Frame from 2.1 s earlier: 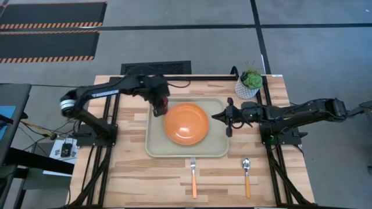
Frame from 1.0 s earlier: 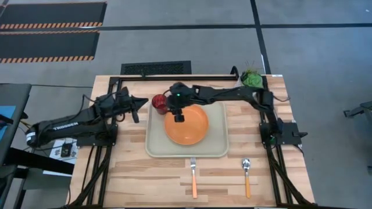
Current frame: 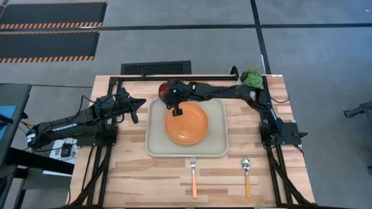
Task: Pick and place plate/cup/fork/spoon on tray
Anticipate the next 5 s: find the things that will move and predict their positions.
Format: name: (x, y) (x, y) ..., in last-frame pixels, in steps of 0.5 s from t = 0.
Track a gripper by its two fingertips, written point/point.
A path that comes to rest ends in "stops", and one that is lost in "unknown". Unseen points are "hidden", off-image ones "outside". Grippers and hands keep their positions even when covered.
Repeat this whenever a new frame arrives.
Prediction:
red cup: (166, 93) (186, 95) (206, 97) (215, 99) (216, 99) (216, 100) stops
robot's left gripper: (146, 100)/(146, 100) (146, 99)/(146, 99) (150, 106)/(150, 106) (152, 107)/(153, 107) (153, 108)/(153, 108) (155, 114)/(155, 114) (160, 118)/(160, 119) (162, 117)/(162, 117) (167, 119)/(167, 119) (164, 119)/(164, 120) (161, 120)/(161, 120)
robot's right gripper: (166, 100)/(166, 100) (197, 99)/(197, 99) (210, 105)/(211, 105) (210, 106)/(210, 106) (211, 107)/(212, 106) (213, 103)/(215, 99) (218, 110)/(218, 110) (217, 114)/(217, 114) (217, 114)/(217, 114) (218, 121)/(219, 120) (233, 153)/(233, 152)

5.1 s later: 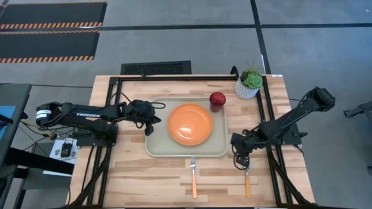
orange-handled spoon: (247, 177) (247, 177) (247, 177) (248, 178) (249, 179) (229, 164) (203, 135) (185, 113) (175, 102) (174, 103) (173, 106)
robot's left gripper: (161, 120)/(161, 121) (161, 121)/(161, 122) (161, 122)/(161, 122) (161, 122)/(161, 122) (161, 122)/(161, 122) (161, 122)/(161, 122) (165, 114)/(166, 117) (166, 107)/(170, 115) (168, 102)/(173, 110) (169, 101)/(173, 106) (170, 104)/(171, 105)
robot's right gripper: (237, 153)/(237, 153) (247, 159)/(249, 153) (247, 161)/(247, 158) (246, 162)/(246, 160) (244, 162)/(244, 162) (232, 151)/(232, 151) (213, 118)/(213, 118) (198, 100)/(198, 100) (188, 95)/(188, 95) stops

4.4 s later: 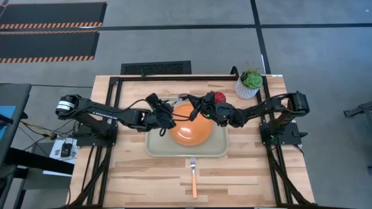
orange-handled spoon: (174, 103) (173, 105) (171, 108) (164, 113) (157, 117) (152, 121) (153, 121) (154, 123) stops
robot's left gripper: (169, 100)/(173, 106) (170, 103)/(171, 104) (170, 111)/(171, 112) (165, 124)/(165, 124) (158, 126)/(159, 126) (154, 125)/(154, 125) (156, 128)/(156, 128) stops
robot's right gripper: (187, 96)/(187, 96) (187, 96)/(187, 96) (187, 98)/(189, 96) (197, 89)/(198, 88) (200, 84)/(200, 83) (194, 83)/(194, 83) stops

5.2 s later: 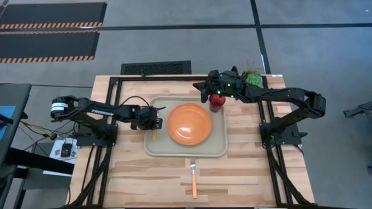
robot's left gripper: (153, 128)/(157, 128) (155, 126)/(158, 126) (158, 127)/(161, 127) (161, 124)/(162, 124) (160, 126)/(160, 126) (158, 126)/(158, 126) (162, 120)/(162, 120) (166, 133)/(166, 133) (180, 156)/(180, 156) (194, 173)/(195, 173) (189, 174)/(195, 174)
robot's right gripper: (193, 85)/(193, 85) (193, 86)/(193, 85) (193, 87)/(193, 87) (193, 86)/(193, 86) (193, 86)/(193, 86) (193, 86)/(193, 86) (194, 87)/(194, 87) (208, 113)/(208, 113) (217, 132)/(217, 132) (219, 134)/(219, 134) (221, 128)/(221, 128)

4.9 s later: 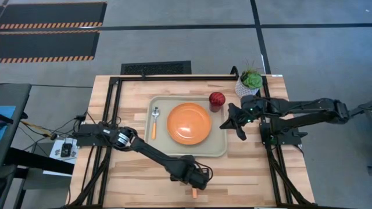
orange-handled fork: (194, 178) (194, 178) (193, 178) (191, 181) (186, 186) (174, 189) (170, 186) (168, 180) (163, 180) (160, 180) (163, 177)
robot's left gripper: (192, 175)/(197, 175) (191, 174)/(197, 173) (190, 175)/(194, 175) (191, 176)/(192, 176) (185, 183)/(186, 183) (173, 184)/(174, 184) (170, 182)/(171, 182) (170, 176)/(170, 176) (163, 176)/(167, 176) (164, 175)/(170, 175) (164, 172)/(170, 172)

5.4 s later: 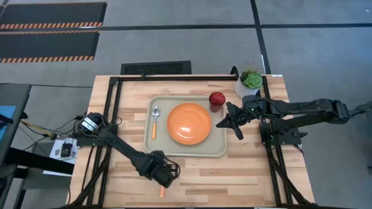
orange-handled fork: (163, 177) (163, 177) (163, 176) (162, 175) (161, 174) (160, 178) (160, 178) (160, 178) (162, 179) (163, 175) (163, 153)
robot's left gripper: (161, 171)/(169, 171) (160, 171)/(167, 171) (162, 171)/(166, 172) (165, 171)/(166, 171) (161, 163)/(161, 163) (164, 171)/(167, 172) (161, 172)/(166, 175) (160, 172)/(165, 176) (162, 174)/(162, 174) (167, 177)/(168, 177) (162, 147)/(163, 147)

